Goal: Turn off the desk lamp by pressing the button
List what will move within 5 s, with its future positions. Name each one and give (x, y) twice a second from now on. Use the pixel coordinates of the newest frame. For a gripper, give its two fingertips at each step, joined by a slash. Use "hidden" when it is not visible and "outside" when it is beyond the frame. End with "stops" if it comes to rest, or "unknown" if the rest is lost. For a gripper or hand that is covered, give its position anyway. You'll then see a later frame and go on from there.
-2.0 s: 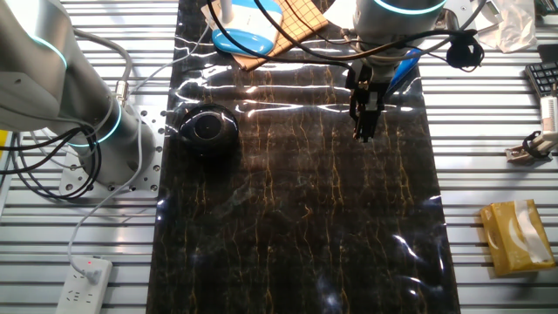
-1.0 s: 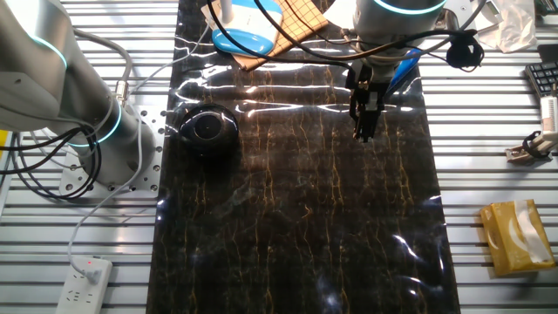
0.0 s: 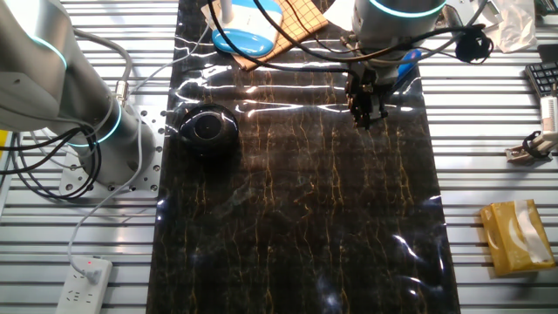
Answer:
gripper: (353, 105)/(359, 128) (355, 117)/(355, 117) (355, 117)/(355, 117) (359, 109)/(359, 109) (362, 100)/(362, 100) stops

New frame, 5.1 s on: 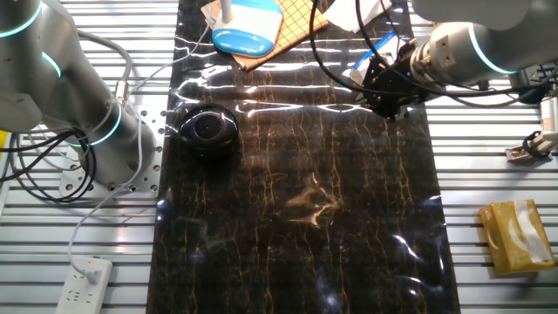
gripper: (361, 103)/(361, 103) (360, 103)/(360, 103) (356, 80)/(356, 80) (323, 55)/(323, 55) (300, 44)/(300, 44) (300, 47)/(300, 47) (300, 46)/(300, 46) (300, 46)/(300, 46) (299, 47)/(299, 47) (284, 28)/(284, 28) (267, 24)/(267, 24)

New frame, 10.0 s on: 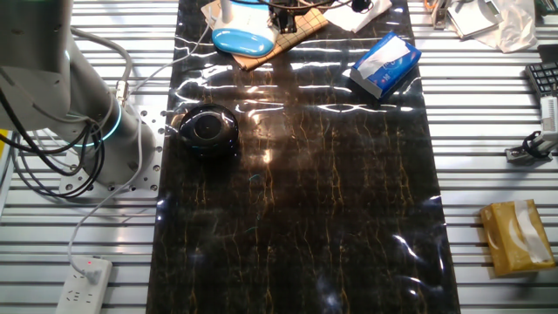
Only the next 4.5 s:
gripper: (271, 26)/(271, 26) (269, 24)/(269, 24) (267, 25)/(267, 25) (268, 25)/(268, 25) (268, 23)/(268, 23) (272, 23)/(272, 23) (285, 28)/(285, 28) (291, 30)/(291, 30) (287, 50)/(287, 50) (282, 56)/(282, 56)

